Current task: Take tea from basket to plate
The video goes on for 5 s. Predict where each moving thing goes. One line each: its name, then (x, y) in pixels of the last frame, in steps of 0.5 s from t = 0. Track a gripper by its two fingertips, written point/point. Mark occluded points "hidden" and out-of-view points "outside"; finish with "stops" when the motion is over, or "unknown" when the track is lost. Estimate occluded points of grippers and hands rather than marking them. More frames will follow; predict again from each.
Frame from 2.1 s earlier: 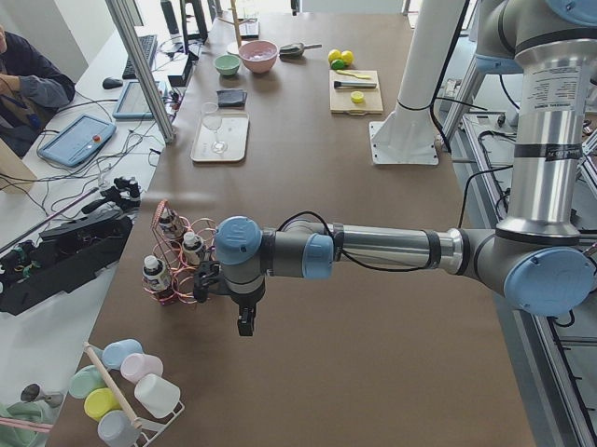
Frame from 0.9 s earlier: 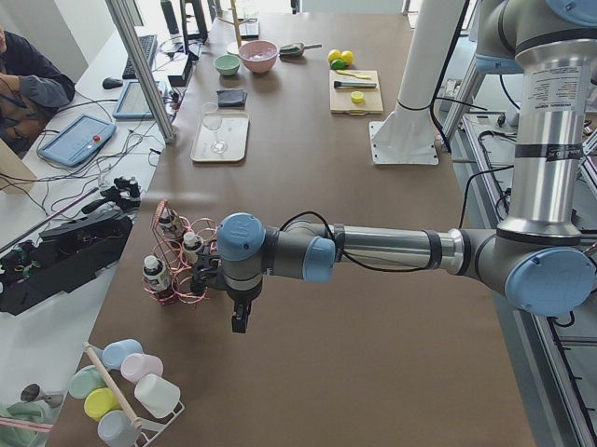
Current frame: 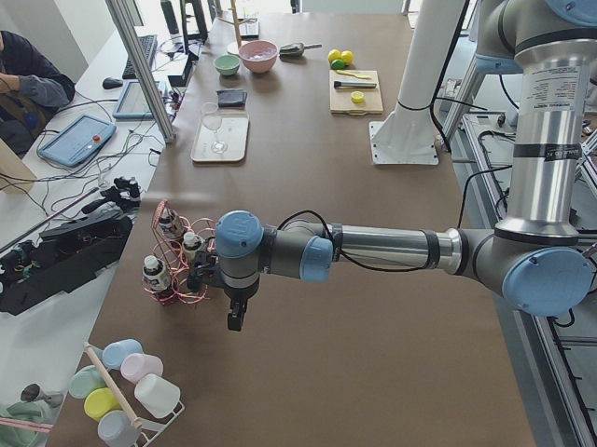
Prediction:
robot's left gripper: (238, 324)/(246, 290) (226, 317)/(238, 283) (213, 305)/(234, 275) (195, 296)/(225, 273) (148, 278)/(186, 264) (137, 245)/(176, 239) (141, 215)/(177, 212) (148, 208)/(182, 206) (137, 198)/(171, 198) (138, 205)/(170, 206) (142, 211)/(174, 213)

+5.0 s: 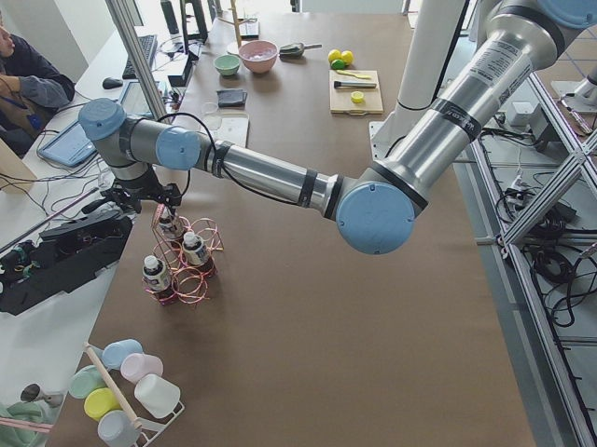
copper wire basket: (183, 258) (183, 258) (183, 256) (186, 240) (189, 225) (201, 208) (226, 189) (252, 170) (269, 154) (279, 142) (298, 137)
tea bottle with white cap: (173, 230) (173, 230) (174, 228) (176, 212) (179, 196) (190, 180) (214, 164) (238, 147) (256, 132) (267, 121) (286, 118)
tea bottle with white cap: (160, 280) (160, 280) (160, 278) (163, 263) (165, 247) (178, 230) (203, 210) (228, 191) (246, 172) (258, 157) (279, 152)
tea bottle with white cap: (198, 254) (198, 254) (198, 252) (202, 237) (207, 221) (218, 204) (240, 186) (262, 168) (278, 152) (288, 140) (307, 135)
robot's left gripper: (142, 211)/(174, 212) (145, 215)/(175, 216) (152, 218)/(171, 218) (160, 217)/(168, 217) (158, 196)/(167, 196) (176, 148)/(186, 150) (190, 134)/(199, 136) (219, 121)/(227, 122) (254, 98)/(261, 99) (281, 89)/(288, 90) (296, 88)/(303, 88)

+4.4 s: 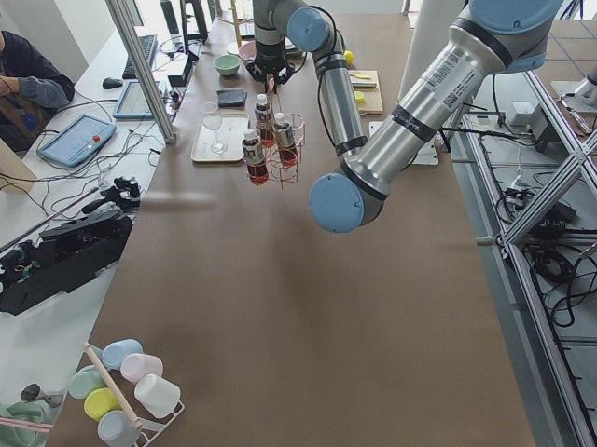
copper wire basket: (276, 142) (295, 138) (313, 133) (315, 134) stops
tea bottle with white cap: (265, 121) (283, 119) (300, 116) stops
tea bottle with white cap: (255, 157) (276, 153) (296, 149) (300, 149) stops
tea bottle with white cap: (285, 141) (304, 136) (321, 131) stops
robot's left gripper: (278, 90)/(285, 90) (294, 88)/(301, 88) (304, 87)/(311, 87) (310, 84)/(316, 84) (309, 87)/(315, 87) stops
robot's right gripper: (296, 11)/(297, 3) (294, 17)/(294, 8) (271, 30)/(268, 22) (262, 49)/(255, 45) (279, 56)/(269, 56) (302, 71)/(290, 70) (312, 83)/(298, 81) (318, 88)/(303, 84) (315, 93)/(299, 88) (308, 98)/(293, 91) (308, 99)/(294, 93)

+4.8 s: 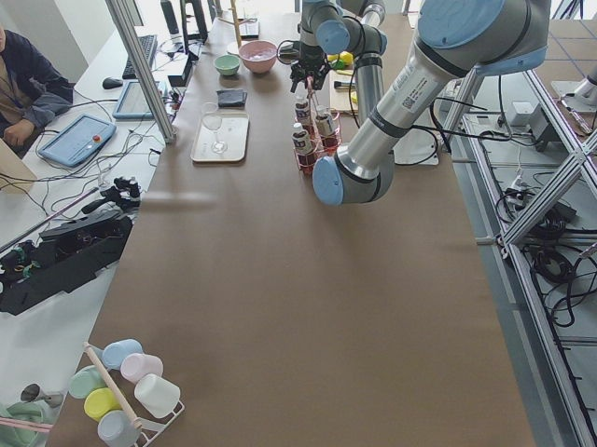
tea bottle with white cap: (304, 118) (304, 116) (305, 114) (305, 112) (302, 85) (274, 81) (244, 79) (215, 76) (215, 85) (215, 93) (215, 102)
robot's right gripper: (308, 99)/(293, 92) (309, 101)/(295, 95) (303, 101)/(297, 99) (304, 89)/(298, 87) (298, 59)/(293, 57) (271, 29)/(267, 27) (232, 29)/(229, 27) (209, 50)/(207, 46) (206, 70)/(204, 66) (206, 81)/(204, 77) (210, 81)/(209, 77)

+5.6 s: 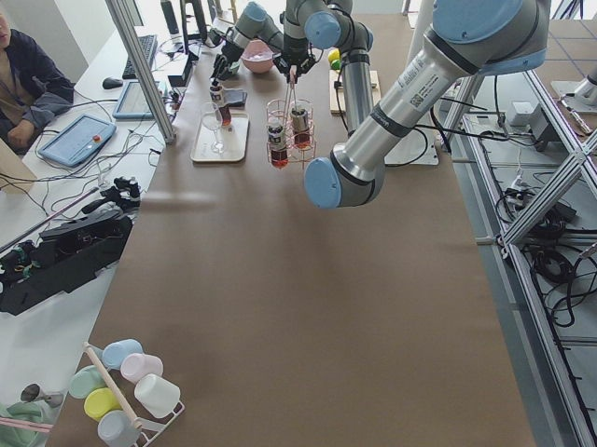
copper wire basket: (290, 128) (262, 137) (233, 164) (204, 191) (209, 204) (200, 226) (191, 246) (188, 254) (186, 260) stops
tea bottle with white cap: (277, 143) (247, 155) (218, 186) (189, 219) (187, 233) (176, 253) (166, 272) (162, 279) (159, 283) (159, 280) (158, 277)
tea bottle with white cap: (300, 126) (273, 134) (244, 161) (217, 188) (220, 201) (211, 221) (201, 241) (199, 248) (197, 254) stops
robot's left gripper: (282, 83)/(288, 83) (255, 90)/(263, 90) (222, 107)/(230, 106) (193, 136)/(202, 135) (171, 163)/(180, 163) (160, 186)/(169, 186) (151, 211)/(160, 211) (150, 221)/(159, 222) stops
robot's right gripper: (215, 85)/(213, 81) (219, 88)/(214, 77) (217, 84)/(212, 72) (224, 52)/(221, 39) (244, 12)/(242, 1) outside outside outside (303, 2)/outside stops

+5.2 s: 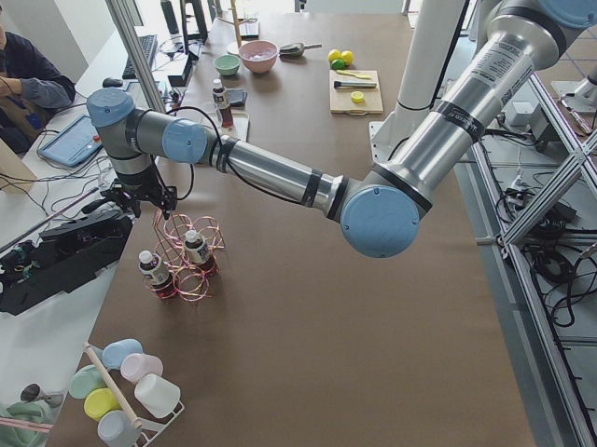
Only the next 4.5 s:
robot's left gripper: (143, 217)/(166, 219) (137, 223)/(175, 221) (170, 273)/(204, 253) (203, 309)/(226, 277) (229, 338)/(243, 300) (240, 335)/(246, 297) (251, 328)/(255, 291) (257, 341)/(261, 304) (259, 345)/(263, 307) (263, 348)/(266, 310)

